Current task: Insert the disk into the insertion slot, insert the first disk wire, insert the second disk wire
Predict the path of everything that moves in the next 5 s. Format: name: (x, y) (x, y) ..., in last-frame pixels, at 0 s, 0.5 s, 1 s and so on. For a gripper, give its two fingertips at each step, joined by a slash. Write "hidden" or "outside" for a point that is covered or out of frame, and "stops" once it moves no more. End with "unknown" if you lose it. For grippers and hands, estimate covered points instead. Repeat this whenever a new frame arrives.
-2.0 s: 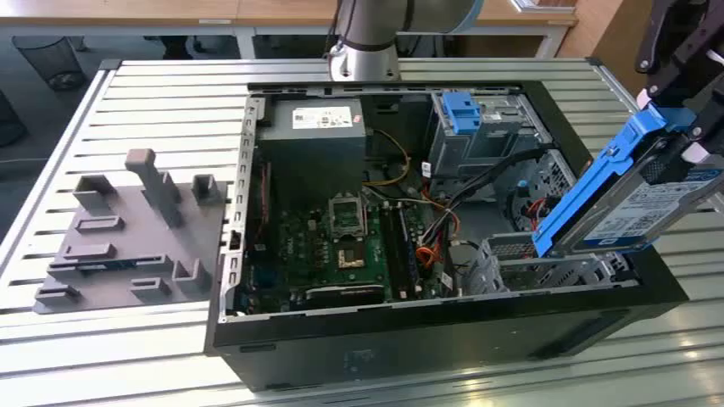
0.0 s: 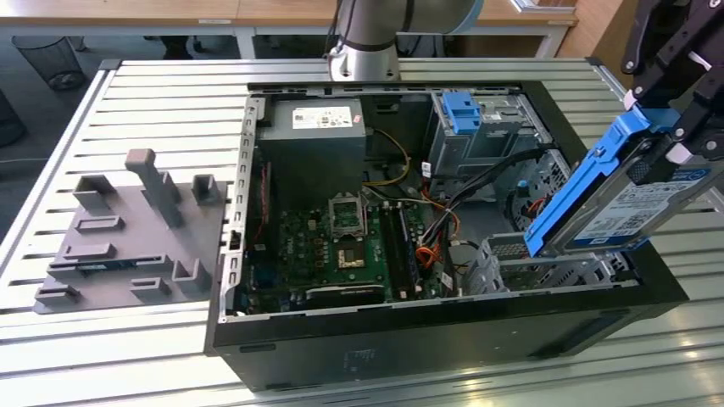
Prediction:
hard disk in blue caddy: (636, 184) (633, 184) (629, 183) (627, 183) (621, 187) (620, 187) (616, 188) (614, 188) (612, 189) (609, 189) (604, 188)
gripper: (619, 146)/(640, 174) (615, 146)/(636, 174) (612, 147)/(632, 174) (610, 147)/(630, 174) (605, 150)/(625, 177) (601, 151)/(621, 178) (598, 153)/(617, 180) (596, 154)/(616, 181) (595, 155)/(614, 182) (591, 157)/(610, 184) (585, 155)/(603, 181)

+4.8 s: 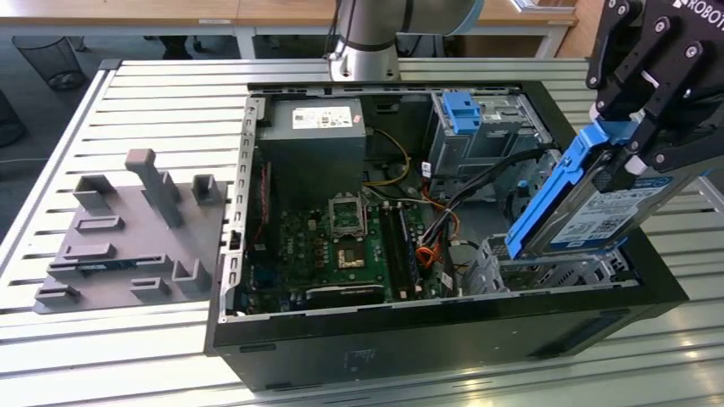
hard disk in blue caddy: (606, 189) (601, 186) (597, 185) (594, 187) (592, 188) (591, 189) (589, 190) (587, 191) (585, 192) stops
gripper: (588, 156)/(606, 183) (582, 152)/(599, 178) (577, 153)/(594, 178) (575, 155)/(591, 181) (574, 157)/(590, 182) (572, 159)/(588, 184) (570, 158)/(586, 183) (568, 158)/(583, 183) (565, 160)/(580, 185) stops

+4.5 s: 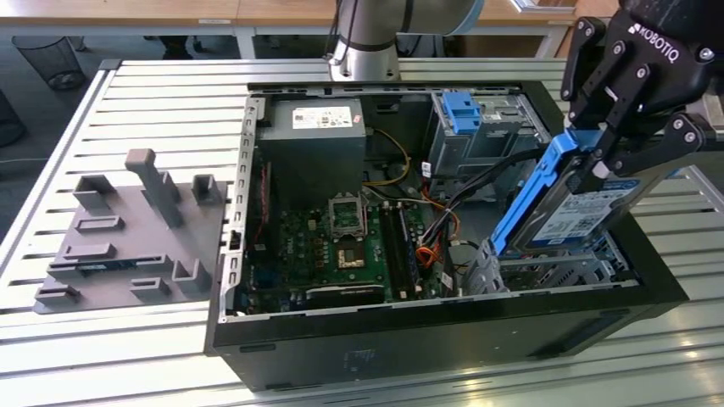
hard disk in blue caddy: (583, 193) (581, 195) (580, 197) (578, 199) (577, 201) (575, 203) (574, 205) (573, 207) stops
gripper: (564, 162)/(579, 186) (562, 164)/(577, 189) (561, 166)/(575, 191) (560, 168)/(574, 192) (558, 170)/(572, 194) (556, 173)/(570, 197) (555, 175)/(568, 199) stops

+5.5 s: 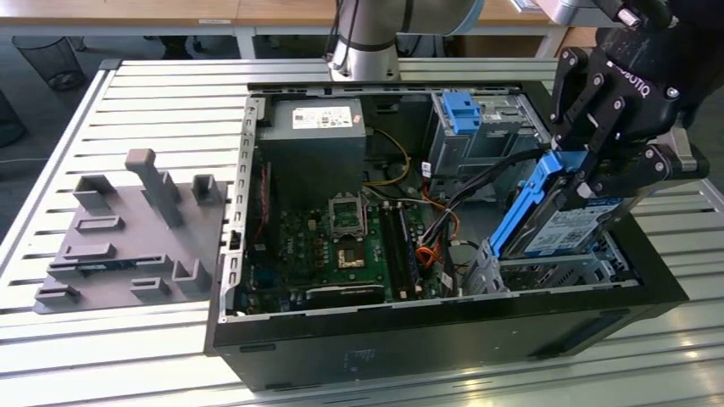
hard disk in blue caddy: (569, 211) (568, 212) (567, 213) (567, 214) (567, 214) (566, 215) (565, 217) (561, 222) (559, 226) stops
gripper: (551, 180)/(565, 204) (551, 181)/(564, 205) (550, 181)/(563, 206) (550, 182)/(563, 206) (549, 183)/(562, 207) (549, 184)/(561, 208) (548, 185)/(561, 209) (544, 191)/(557, 215) (543, 193)/(555, 217) stops

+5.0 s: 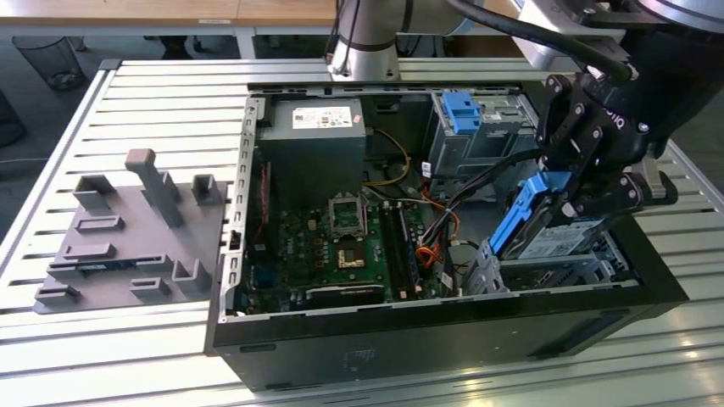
hard disk in blue caddy: (557, 228) (555, 230) (554, 231) (542, 248) (519, 282) stops
gripper: (540, 197)/(552, 221) (539, 199)/(551, 222) (538, 200)/(550, 223) (538, 201)/(550, 225) (535, 196)/(552, 231) (533, 199)/(550, 233) (533, 212)/(542, 230) (534, 225)/(535, 226) (532, 228)/(532, 229) stops

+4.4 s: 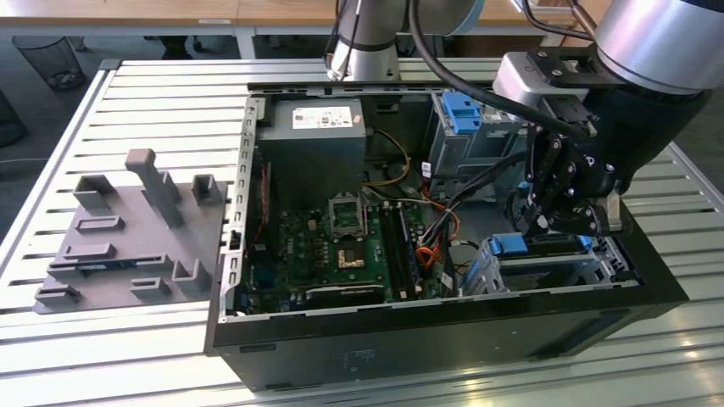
gripper: (531, 231)/(531, 231) (530, 232)/(530, 233) (530, 233)/(530, 233) (534, 232)/(534, 233) (538, 232)/(538, 232) (540, 231)/(540, 231) stops

